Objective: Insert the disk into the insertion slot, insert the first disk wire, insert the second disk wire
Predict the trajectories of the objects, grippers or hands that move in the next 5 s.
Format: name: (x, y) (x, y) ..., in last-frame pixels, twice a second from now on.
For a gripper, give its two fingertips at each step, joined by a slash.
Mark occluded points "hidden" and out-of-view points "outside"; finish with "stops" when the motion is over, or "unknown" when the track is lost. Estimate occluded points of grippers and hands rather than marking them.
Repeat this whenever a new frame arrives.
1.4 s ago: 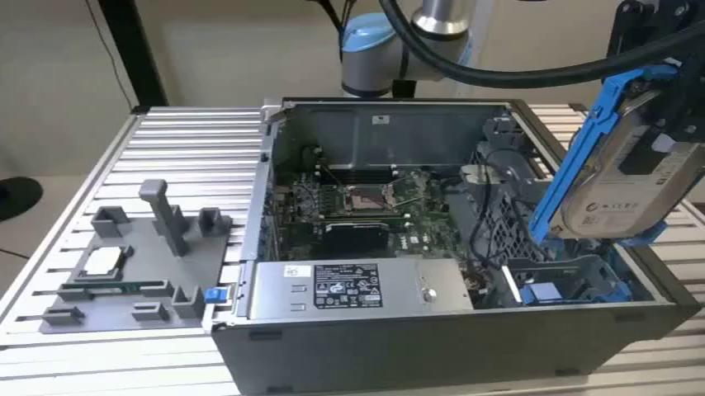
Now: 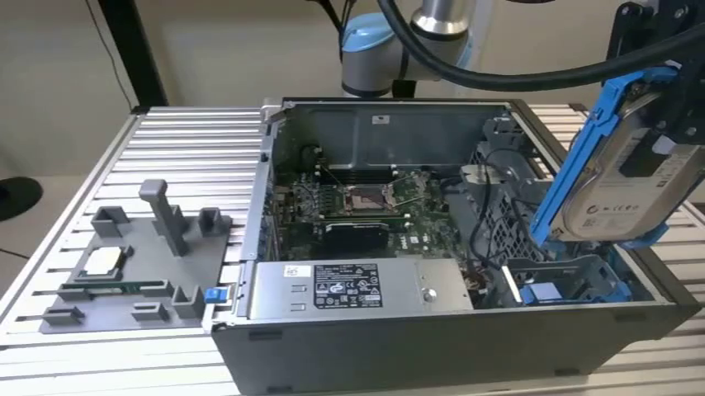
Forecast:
hard disk in blue caddy: (625, 168) (623, 172) (621, 176) (619, 179) (617, 183) (614, 187) (612, 191) (610, 194) (607, 199) (604, 202) (602, 205)
gripper: (620, 163)/(620, 163) (618, 166)/(618, 166) (615, 170)/(615, 170) (612, 175)/(612, 175) (610, 179)/(610, 179) (608, 183)/(608, 183) (606, 186)/(606, 186) (604, 189)/(604, 189) (602, 192)/(602, 192) (600, 196)/(600, 196) (598, 198)/(598, 198)

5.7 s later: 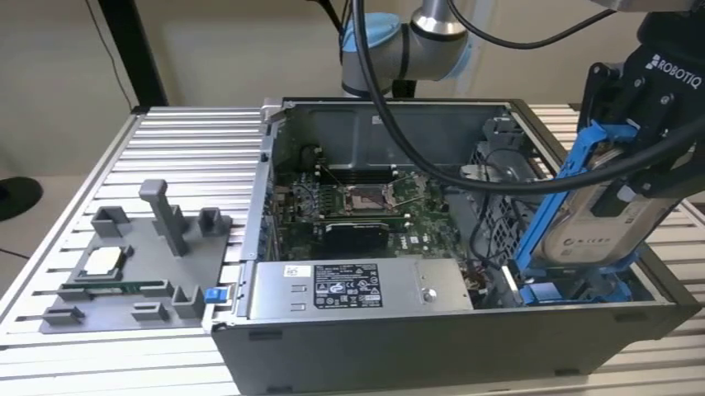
hard disk in blue caddy: (597, 211) (594, 216) (591, 220) (588, 223) (585, 225) (583, 229) (581, 232) (578, 235) (576, 238) (573, 243) (569, 248)
gripper: (591, 203)/(591, 203) (589, 207)/(589, 207) (588, 211)/(588, 211) (584, 214)/(584, 214) (583, 215)/(583, 215) (584, 217)/(584, 217) (581, 220)/(581, 220) (579, 222)/(579, 222) (576, 226)/(576, 226) (572, 232)/(572, 232) (568, 237)/(568, 237)

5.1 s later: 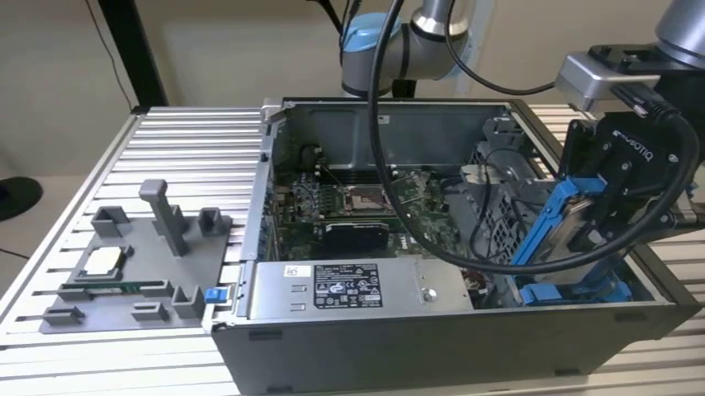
hard disk in blue caddy: (568, 249) (560, 264) (552, 280) (544, 295) (541, 301) stops
gripper: (568, 237)/(568, 237) (554, 198)/(601, 265) (560, 188)/(609, 256) (563, 181)/(615, 248) (560, 178)/(610, 245) (557, 180)/(607, 246) (559, 178)/(607, 243) (558, 177)/(605, 242) (561, 193)/(587, 231) (565, 216)/(565, 216) (562, 214)/(562, 214)

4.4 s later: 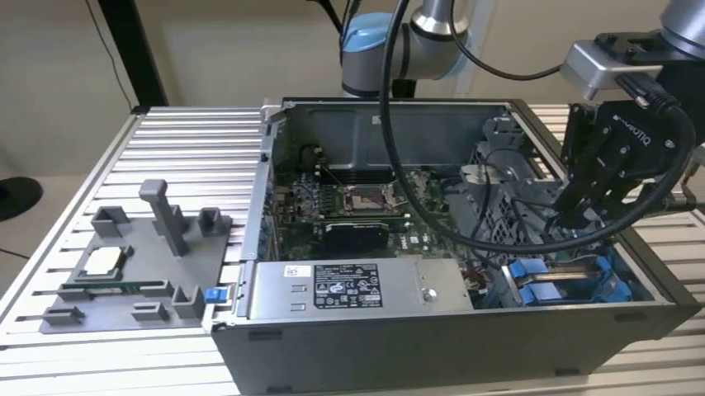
gripper: (566, 216)/(566, 216) (562, 215)/(562, 215) (561, 214)/(561, 214) (562, 217)/(562, 217) (566, 226)/(566, 226) (568, 235)/(568, 235) (570, 239)/(570, 239) (570, 239)/(570, 239) (570, 242)/(570, 242) (572, 248)/(572, 248) (576, 250)/(576, 250)

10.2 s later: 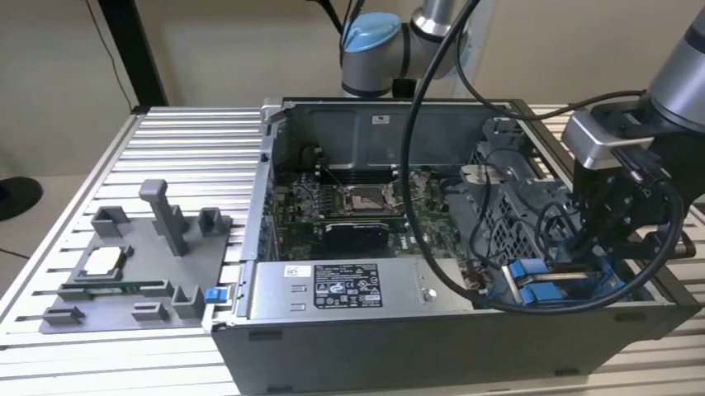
gripper: (579, 253)/(579, 253) (578, 254)/(578, 254) (577, 255)/(577, 255) (577, 256)/(577, 256) (576, 256)/(576, 256) (575, 255)/(575, 255) (574, 257)/(574, 257) (571, 261)/(571, 261) (560, 221)/(601, 286) (569, 208)/(613, 274) (580, 205)/(626, 271)

